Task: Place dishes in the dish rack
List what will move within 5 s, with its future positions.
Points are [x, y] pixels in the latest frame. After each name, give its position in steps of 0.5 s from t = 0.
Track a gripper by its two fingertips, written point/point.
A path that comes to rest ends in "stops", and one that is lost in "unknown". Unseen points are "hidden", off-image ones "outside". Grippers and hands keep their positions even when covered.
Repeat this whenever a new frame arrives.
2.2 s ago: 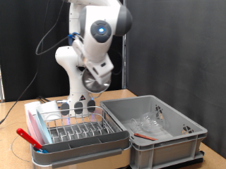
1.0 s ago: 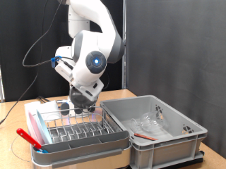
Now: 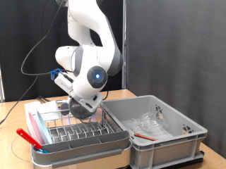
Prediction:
small steel pot: [83, 106] [83, 109] [79, 112] [76, 114] stops
gripper: [73, 95]/[72, 95] [72, 99]/[72, 98] [73, 100]/[72, 100] [79, 104]/[67, 96] [81, 105]/[66, 94] [78, 101]/[64, 87] [80, 100]/[67, 86] [87, 102]/[78, 90] [85, 104]/[76, 97] [73, 100]/[68, 94] [79, 103]/[73, 97]

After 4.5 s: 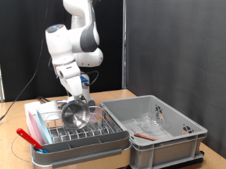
small steel pot: [76, 114] [76, 115] [76, 115] [73, 117] [66, 118] [68, 118] [78, 117] [80, 118] [80, 118] [81, 118] [83, 120]
gripper: [73, 100]/[68, 94] [79, 103]/[73, 97] [85, 105]/[79, 99] [87, 106]/[81, 101] [80, 107]/[76, 102] [64, 114]/[62, 109] [81, 118]/[75, 113] [100, 115]/[91, 110] [102, 112]/[94, 107] [102, 113]/[93, 108] [104, 115]/[94, 109]

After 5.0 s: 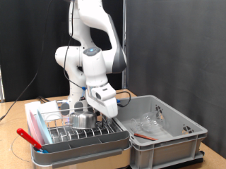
gripper: [104, 115]/[94, 109] [109, 123]/[99, 117] [109, 122]/[100, 116] [105, 108]/[97, 103] [107, 102]/[98, 99] [126, 98]/[110, 96] [136, 94]/[117, 96] [152, 93]/[131, 97] [157, 89]/[139, 96] [165, 90]/[151, 96] [162, 97]/[152, 104]

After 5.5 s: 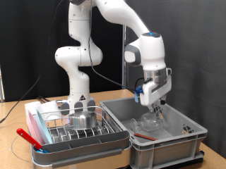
brown wooden spoon: [160, 141] [160, 141] [160, 141] [160, 141] [160, 141] [160, 141] [161, 143] [163, 139] [172, 122] [170, 109] [170, 104]
gripper: [164, 100]/[155, 107] [162, 107]/[153, 115] [164, 118]/[157, 127] [162, 127]/[155, 136] [160, 135]/[154, 145] [160, 137]/[155, 147] [160, 139]/[155, 147] [159, 142]/[157, 144] [165, 135]/[164, 136] [167, 117]/[166, 118] [164, 108]/[163, 110]

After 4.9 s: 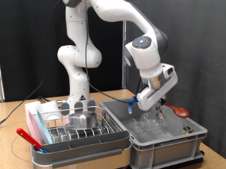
brown wooden spoon: [169, 106] [172, 96] [174, 87] [172, 82] [169, 78] [161, 77] [152, 75] [143, 74] [130, 74] [120, 74] [122, 77]
gripper: [165, 108]/[164, 109] [163, 98]/[162, 99] [169, 90]/[167, 91] [172, 83]/[170, 84] [172, 78]/[170, 78] [170, 76]/[168, 77] [162, 77]/[160, 77] [149, 72]/[147, 72] [142, 73]/[141, 73] [121, 72]/[120, 72] [121, 71]/[120, 71]

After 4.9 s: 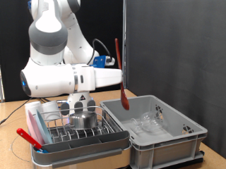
brown wooden spoon: [121, 76] [123, 80] [118, 89] [112, 99] [117, 108] [120, 115] [122, 118] [143, 123] [162, 134] [162, 143] [162, 143]
gripper: [121, 71]/[120, 71] [124, 77]/[122, 77] [125, 80]/[123, 79] [118, 89]/[117, 89] [115, 100]/[114, 99] [120, 108]/[119, 107] [121, 117]/[120, 116] [125, 119]/[121, 116] [131, 120]/[121, 112] [132, 120]/[121, 111] [133, 118]/[121, 110]

